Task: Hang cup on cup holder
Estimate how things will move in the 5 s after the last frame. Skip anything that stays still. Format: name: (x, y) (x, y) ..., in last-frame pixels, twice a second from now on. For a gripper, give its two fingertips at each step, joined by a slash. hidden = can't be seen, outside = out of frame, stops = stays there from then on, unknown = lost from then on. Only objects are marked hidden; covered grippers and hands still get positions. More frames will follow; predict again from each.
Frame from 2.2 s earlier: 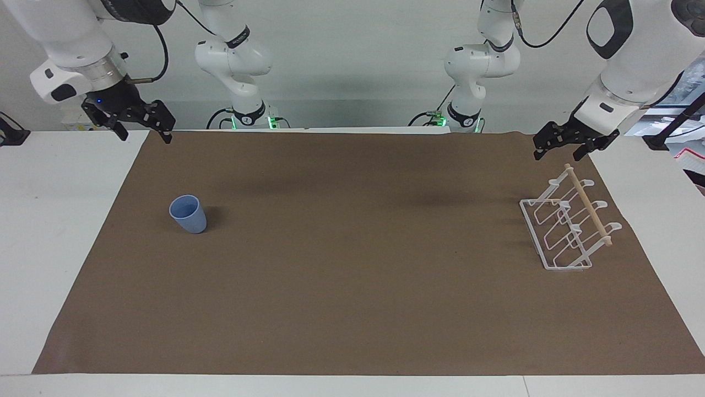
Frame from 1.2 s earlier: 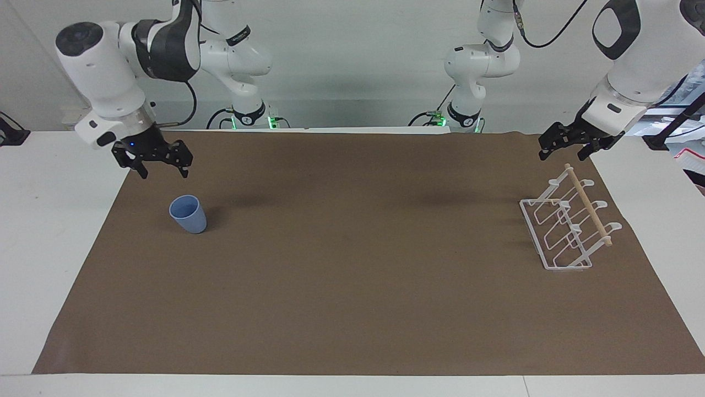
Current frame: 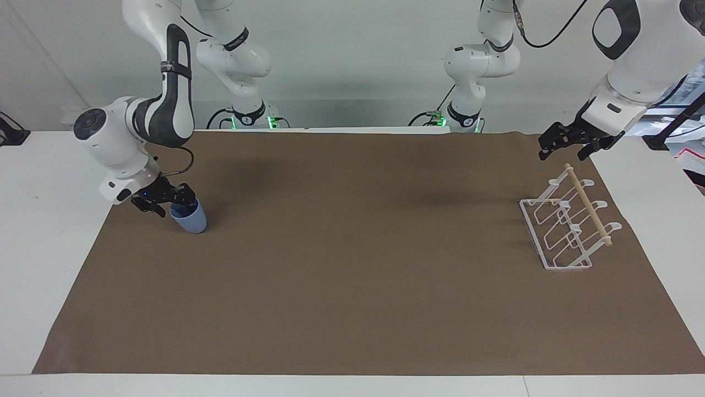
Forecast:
blue cup: (188, 214) (193, 210) (286, 194) (401, 176) (424, 163) (424, 164) (423, 165) (447, 171) (469, 177) stops
robot's left gripper: (545, 156)/(581, 156) (545, 156)/(581, 156) (545, 156)/(581, 155) (514, 165)/(535, 149) (473, 173)/(473, 147) (431, 179)/(430, 153) (416, 182)/(415, 160) (440, 189)/(439, 167) (461, 193)/(458, 170) (461, 193)/(458, 170) (469, 194)/(466, 171)
robot's right gripper: (165, 214)/(192, 209) (179, 214)/(183, 213) (251, 198)/(252, 198) (396, 178)/(397, 178) (414, 166)/(415, 166) (413, 167)/(414, 167) (410, 169)/(412, 168) (348, 196)/(369, 189) (170, 180)/(198, 183) (118, 135)/(155, 141) (126, 140)/(166, 145)

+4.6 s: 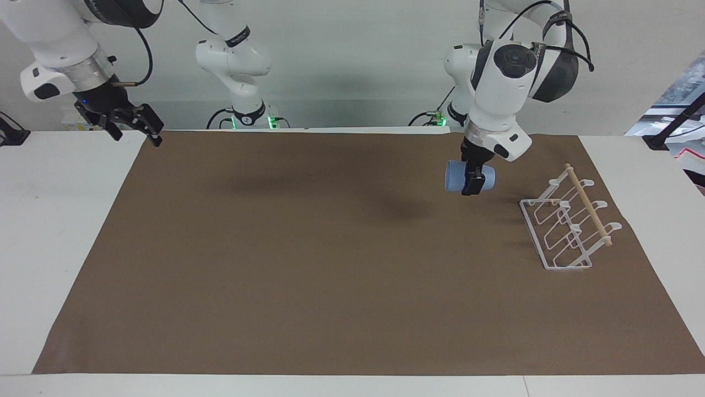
blue cup: (469, 178) (468, 181) (482, 194) (554, 195) (580, 206) (580, 214) (581, 229) (571, 238) (562, 239) stops
robot's left gripper: (462, 193)/(459, 170) (468, 196)/(465, 172) (484, 212)/(481, 187) (559, 215)/(553, 190) (593, 224)/(583, 199) (594, 230)/(584, 205) (595, 258)/(584, 230) (599, 244)/(586, 213) (600, 214)/(597, 180) (591, 200)/(606, 173) (558, 168)/(592, 159)

